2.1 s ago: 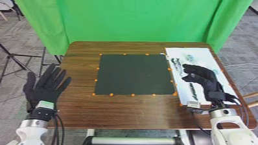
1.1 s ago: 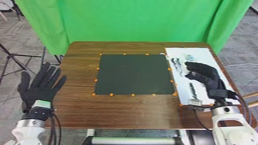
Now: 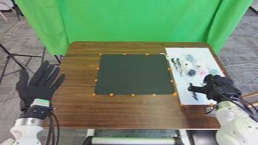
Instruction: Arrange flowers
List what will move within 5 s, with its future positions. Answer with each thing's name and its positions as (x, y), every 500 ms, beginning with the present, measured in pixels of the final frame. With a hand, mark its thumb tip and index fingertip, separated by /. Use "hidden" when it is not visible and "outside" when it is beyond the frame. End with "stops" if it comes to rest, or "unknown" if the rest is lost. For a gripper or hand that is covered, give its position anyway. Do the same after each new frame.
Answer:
narrow dark green sprig: (193, 91) (193, 91) (193, 91) hidden hidden hidden hidden hidden hidden (111, 86) (111, 86)
left robot hand: (23, 70)/(47, 61) (26, 66)/(50, 58) (27, 64)/(50, 56) (28, 67)/(51, 59) (29, 68)/(51, 60) (27, 71)/(50, 62) (25, 69)/(47, 62) (33, 68)/(55, 61) (42, 66)/(61, 61) (46, 66)/(66, 61) (46, 66)/(66, 61)
right robot hand: (188, 89)/(204, 81) (185, 96)/(198, 84) (187, 96)/(191, 87) (182, 93)/(184, 87) (187, 97)/(190, 89) (175, 82)/(180, 75) (140, 68)/(144, 62) (122, 75)/(126, 71) (113, 86)/(114, 80) (111, 89)/(111, 81) (109, 88)/(110, 78)

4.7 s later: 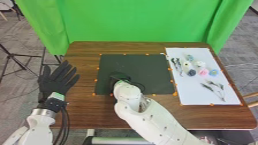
branched green sprig: (214, 89) (214, 89) hidden hidden (214, 89) (214, 89) (214, 89) (214, 89) (214, 90) (210, 86) (194, 78)
left robot hand: (46, 66)/(66, 61) (46, 66)/(66, 61) (34, 70)/(55, 62) (25, 72)/(47, 64) (22, 73)/(44, 64) (22, 72)/(45, 64) (23, 73)/(45, 64) (23, 72)/(46, 64) (25, 73)/(46, 64) stops
right robot hand: (111, 89)/(111, 81) (108, 87)/(109, 76) (140, 64)/(149, 54) (177, 57)/(191, 48) (211, 75)/(225, 66) (215, 89)/(229, 81) (217, 94)/(226, 86) (218, 91)/(225, 85) (214, 93)/(222, 88) (212, 87)/(218, 82) (196, 78)/(202, 74)

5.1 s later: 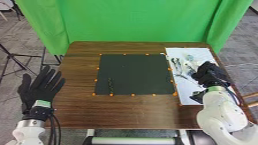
branched green sprig: (190, 76) (152, 77) (146, 79) (140, 82) (134, 84) stops
left robot hand: (26, 74)/(48, 66) (31, 75)/(52, 66) (33, 75)/(53, 67) (35, 75)/(55, 68) (37, 75)/(56, 68) stops
right robot hand: (192, 76)/(198, 72) (154, 77)/(158, 72) (150, 77)/(155, 71) (145, 76)/(152, 70) (141, 75)/(149, 68) (137, 82)/(143, 76) (134, 89)/(136, 83) (148, 80)/(153, 73) (162, 71)/(170, 64) (173, 65)/(182, 57) (170, 68)/(176, 61)

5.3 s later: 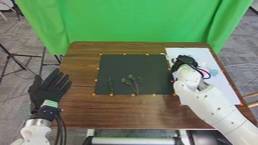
forked dark leafy stem: (177, 66) (171, 66) (173, 67) (167, 69) (156, 81) (155, 85) stops
left robot hand: (38, 75)/(58, 69) (42, 75)/(61, 69) (41, 76)/(61, 70) (42, 78)/(61, 72) (40, 75)/(60, 69) (40, 75)/(60, 69) (37, 75)/(57, 69) (35, 76)/(54, 69) (32, 76)/(52, 69) (32, 75)/(51, 68) (31, 74)/(50, 68)
right robot hand: (172, 70)/(175, 64) (173, 70)/(175, 65) (172, 73)/(176, 68) (165, 74)/(170, 70) (155, 86)/(158, 80) (158, 89)/(161, 82) (169, 85)/(172, 76) (181, 81)/(184, 71) (189, 77)/(192, 66) (188, 75)/(192, 68) (189, 76)/(192, 71)

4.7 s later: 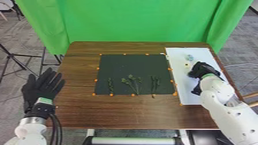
dark blue flower: (191, 74) (187, 76) (179, 71) (146, 68) (119, 74) (107, 87) (108, 87) (110, 85) stops
left robot hand: (31, 75)/(50, 68) (31, 74)/(50, 68) (31, 73)/(50, 67) (34, 74)/(55, 67) (41, 72)/(61, 67) (51, 71)/(68, 66) (54, 72)/(71, 67) (54, 71)/(71, 67) (46, 70)/(65, 65) (38, 70)/(58, 63) (37, 69)/(56, 63)
right robot hand: (189, 75)/(193, 69) (189, 77)/(192, 72) (181, 72)/(184, 66) (148, 68)/(150, 62) (121, 74)/(121, 68) (110, 87)/(108, 81) (111, 88)/(109, 81) (113, 83)/(112, 73) (136, 63)/(138, 52) (182, 58)/(187, 48) (197, 67)/(202, 59)

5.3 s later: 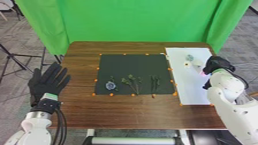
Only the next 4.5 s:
pink flower: (204, 72) (204, 76) (202, 78) (186, 68) (139, 54) (117, 62) (118, 76) (117, 75) (115, 74) hidden
left robot hand: (37, 69)/(56, 62) (37, 71)/(56, 64) (39, 72)/(57, 66) (42, 68)/(60, 62) (44, 66)/(64, 60) (52, 66)/(70, 60) (59, 65)/(77, 60) (64, 65)/(81, 61) (66, 66)/(84, 62) (66, 66)/(84, 62)
right robot hand: (203, 71)/(208, 65) (203, 77)/(205, 71) (201, 78)/(204, 73) (185, 67)/(189, 63) (139, 53)/(140, 47) (118, 61)/(117, 56) (119, 76)/(117, 70) (118, 75)/(116, 70) (117, 74)/(114, 69) (114, 76)/(113, 67)

